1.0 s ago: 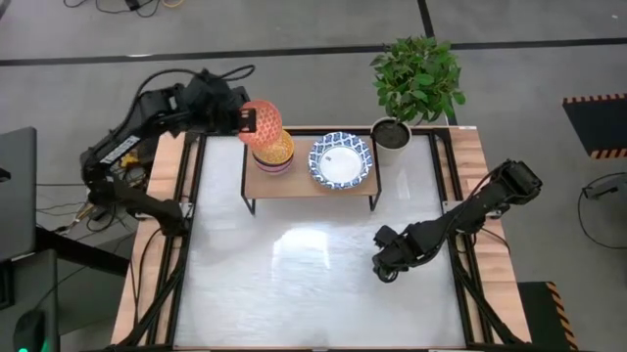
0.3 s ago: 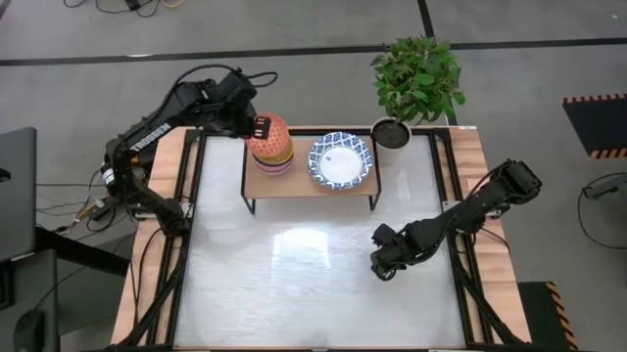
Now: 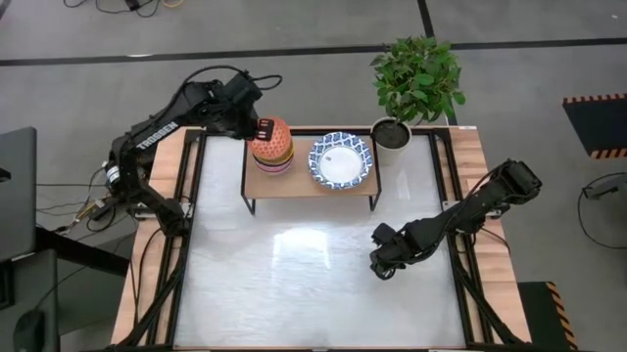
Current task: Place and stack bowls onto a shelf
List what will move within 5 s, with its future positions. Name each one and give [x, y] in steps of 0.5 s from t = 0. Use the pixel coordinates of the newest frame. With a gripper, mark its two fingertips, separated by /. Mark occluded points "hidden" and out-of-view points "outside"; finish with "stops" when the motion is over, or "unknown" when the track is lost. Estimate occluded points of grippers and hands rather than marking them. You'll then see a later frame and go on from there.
orange patterned bowl: [269, 139] [278, 146] [282, 148] stops
yellow patterned bowl: [272, 149] [279, 152] [282, 153] stops
robot's left gripper: [255, 136]/[256, 136] [261, 141]/[263, 141] [270, 137]/[276, 139] [265, 129]/[272, 130] [250, 108]/[256, 109] [224, 114]/[228, 119] [245, 152]/[244, 160] [233, 178]/[231, 185] [227, 187]/[225, 194] [241, 207]/[237, 214] [246, 211]/[244, 218]
robot's right gripper: [387, 255]/[387, 255] [387, 256]/[388, 255] [387, 255]/[387, 255] [387, 256]/[387, 255] [373, 253]/[373, 252] [409, 163]/[409, 162] [420, 163]/[420, 162] [409, 182]/[409, 181] [406, 191]/[406, 190] [399, 192]/[399, 192] [394, 190]/[394, 189]

